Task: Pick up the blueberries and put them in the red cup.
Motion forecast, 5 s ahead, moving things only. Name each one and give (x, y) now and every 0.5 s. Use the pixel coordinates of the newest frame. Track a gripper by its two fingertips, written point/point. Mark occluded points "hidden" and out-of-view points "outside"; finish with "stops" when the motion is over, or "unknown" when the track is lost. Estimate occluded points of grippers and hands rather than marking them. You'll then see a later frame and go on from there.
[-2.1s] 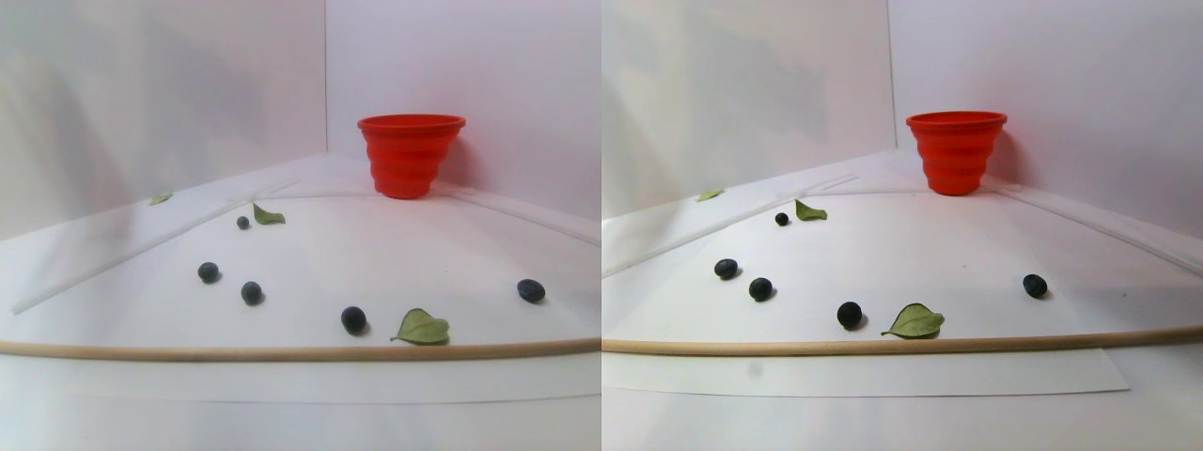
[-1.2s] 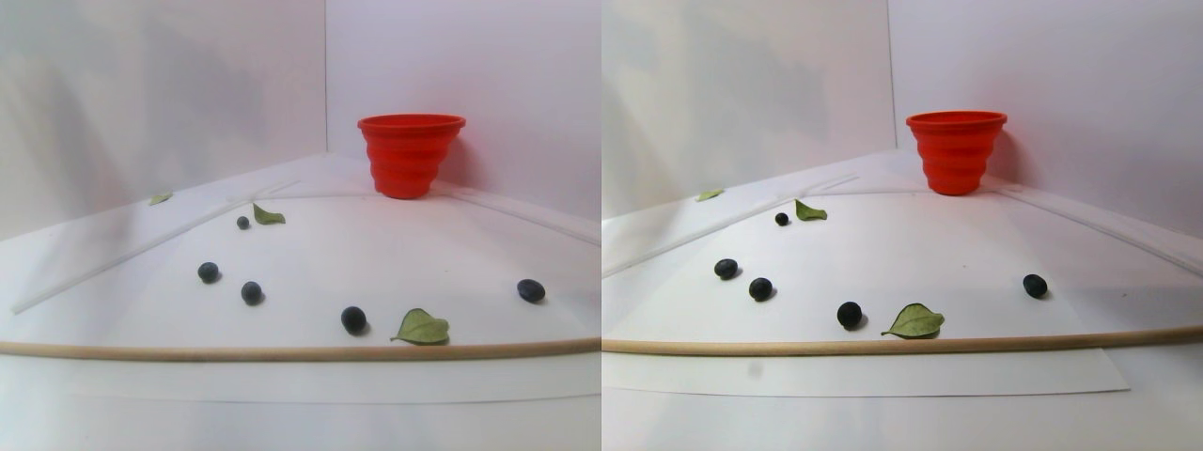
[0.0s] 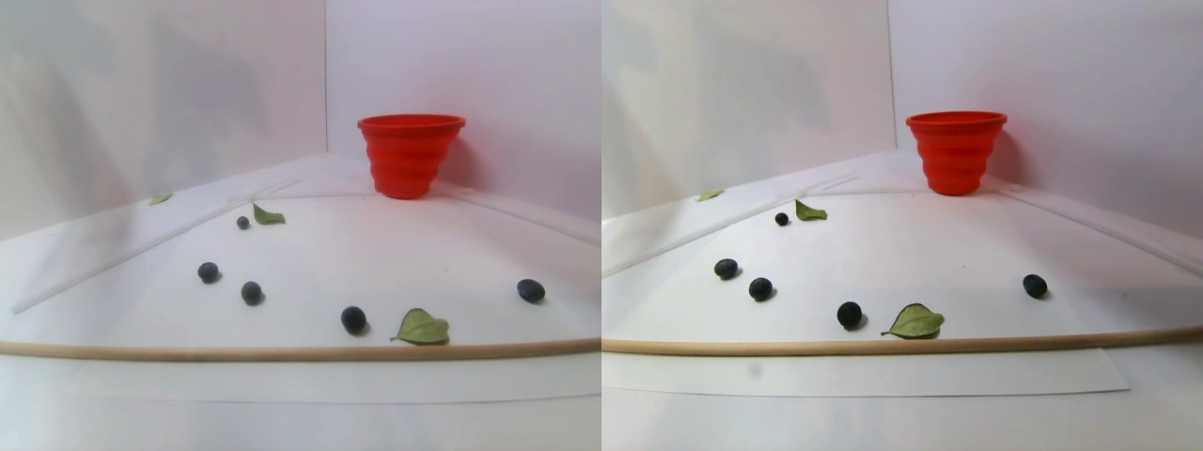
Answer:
black gripper with pink fingertips: outside outside outside outside outside (203, 37)/(258, 40) (212, 86)/(262, 88) (219, 123)/(265, 123) (220, 151)/(264, 150) (220, 178)/(263, 176) (221, 195)/(260, 192)

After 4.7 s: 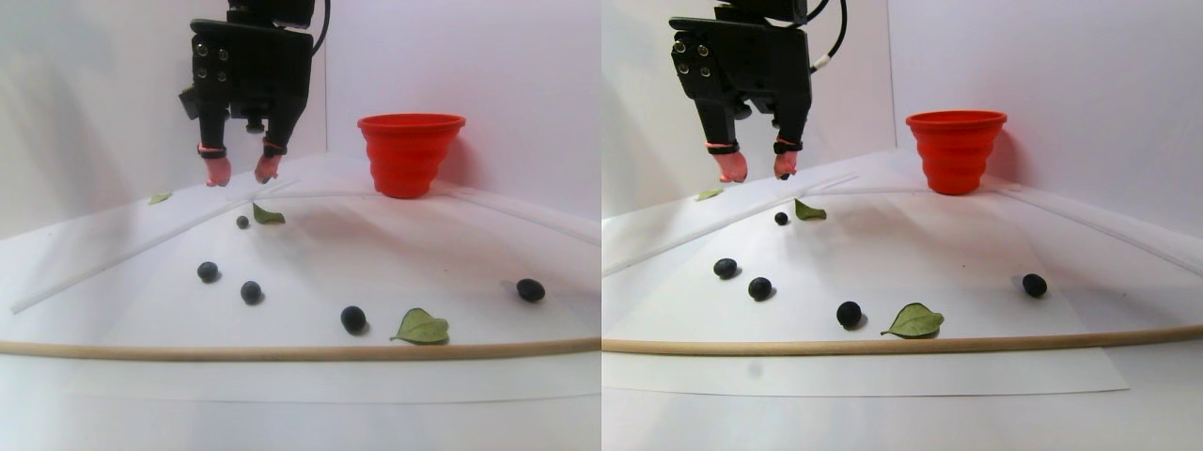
small blueberry: (243, 224) (243, 224) (243, 224) (243, 224) (243, 224) (243, 224) (243, 224) (243, 224) (243, 224) (247, 217) (252, 200)
black gripper with pink fingertips: (222, 184)/(261, 180) (220, 203)/(259, 199) (223, 210)/(260, 205) (226, 217)/(261, 211) (229, 224)/(261, 215) (229, 226)/(259, 217) (228, 228)/(257, 220) (230, 229)/(255, 222) (234, 229)/(255, 222) (237, 222)/(258, 215) (243, 206)/(262, 198)

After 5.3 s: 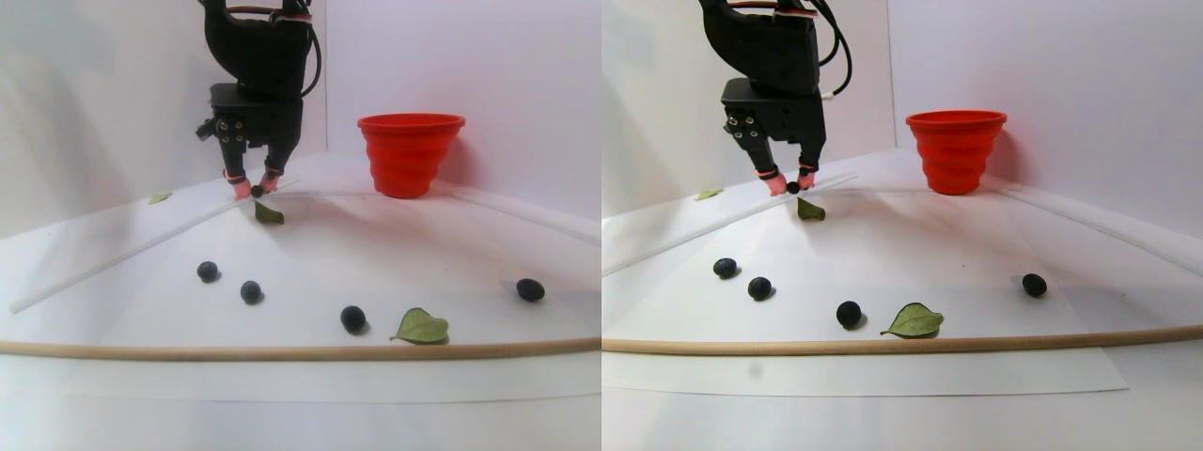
small blueberry: (256, 190) (272, 178) (289, 165) (304, 147) (322, 130) (340, 120) (363, 112) (384, 107) (393, 107) hidden hidden
black gripper with pink fingertips: (246, 195)/(265, 188) (263, 184)/(283, 176) (279, 171)/(300, 163) (293, 152)/(316, 145) (312, 136)/(333, 129) (329, 125)/(350, 117) (352, 117)/(373, 108) (374, 113)/(395, 103) (380, 114)/(404, 105) (370, 117)/(400, 109) (354, 114)/(385, 107)

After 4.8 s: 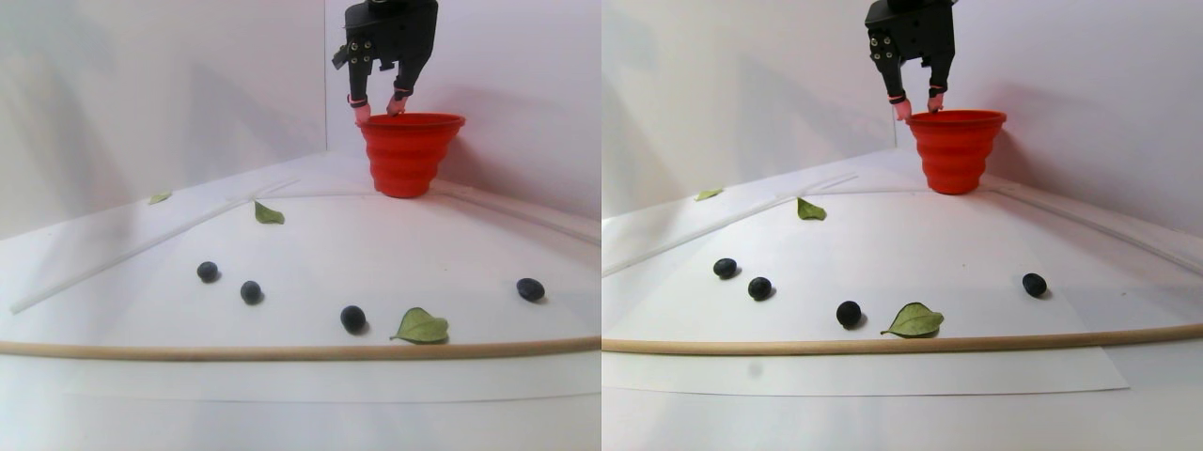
black gripper with pink fingertips: (363, 120)/(395, 113) (340, 105)/(369, 99) (317, 107)/(347, 102) (290, 114)/(322, 111) (260, 123)/(296, 121) (229, 139)/(268, 137) (201, 154)/(244, 154) (192, 180)/(237, 179) (186, 205)/(233, 202) (184, 228)/(231, 223) (183, 251)/(230, 245)

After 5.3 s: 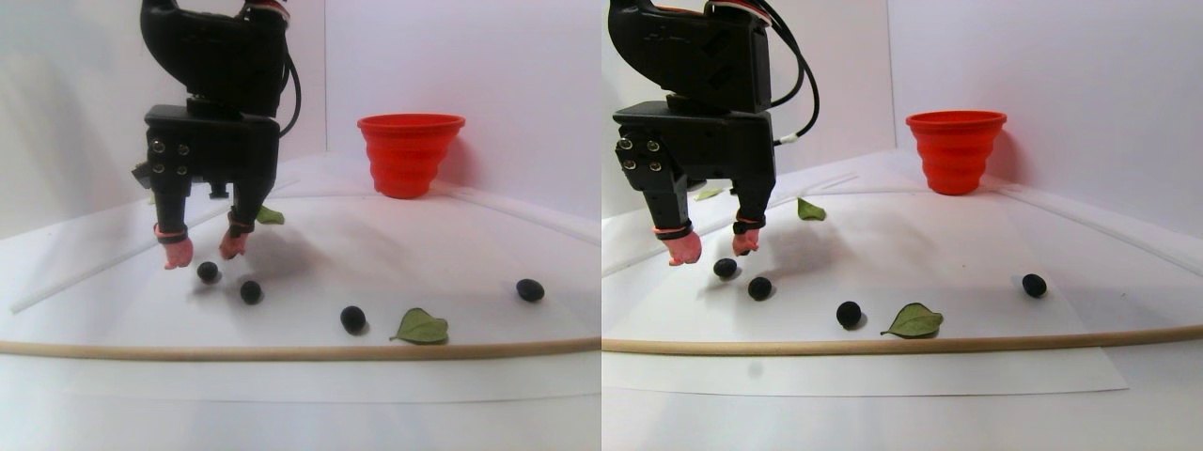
blueberry: (209, 272) (209, 272) (209, 272) (209, 272) (209, 272) (209, 272) (211, 270) (212, 266) (227, 251) (258, 232) (275, 206)
black gripper with pink fingertips: (182, 265)/(229, 257) (186, 270)/(231, 263) (187, 274)/(229, 266) (186, 278)/(224, 268) (187, 278)/(224, 269) (189, 278)/(224, 268) (195, 275)/(224, 266) (196, 269)/(226, 260) (212, 255)/(242, 244) (244, 235)/(271, 226) (262, 209)/(288, 201)

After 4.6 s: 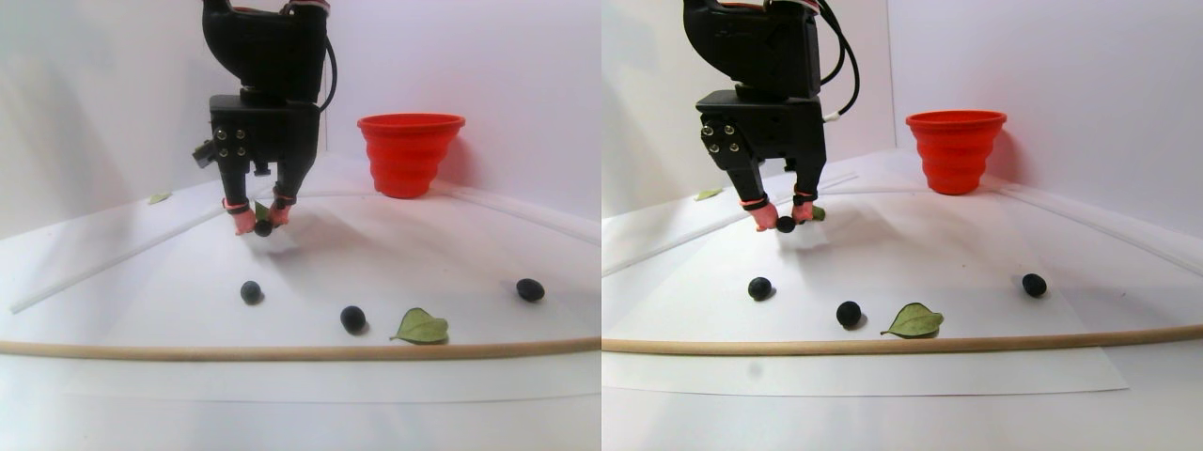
blueberry: (263, 227) (278, 201) (303, 173) (327, 149) (349, 128) (371, 106) (387, 99) (397, 103) hidden hidden hidden
black gripper with pink fingertips: (250, 231)/(276, 222) (265, 203)/(291, 195) (291, 177)/(314, 167) (314, 154)/(338, 143) (337, 132)/(360, 121) (358, 109)/(381, 99) (375, 103)/(396, 93) (384, 107)/(406, 98) (376, 109)/(406, 100) (366, 105)/(396, 98) (347, 92)/(378, 84)

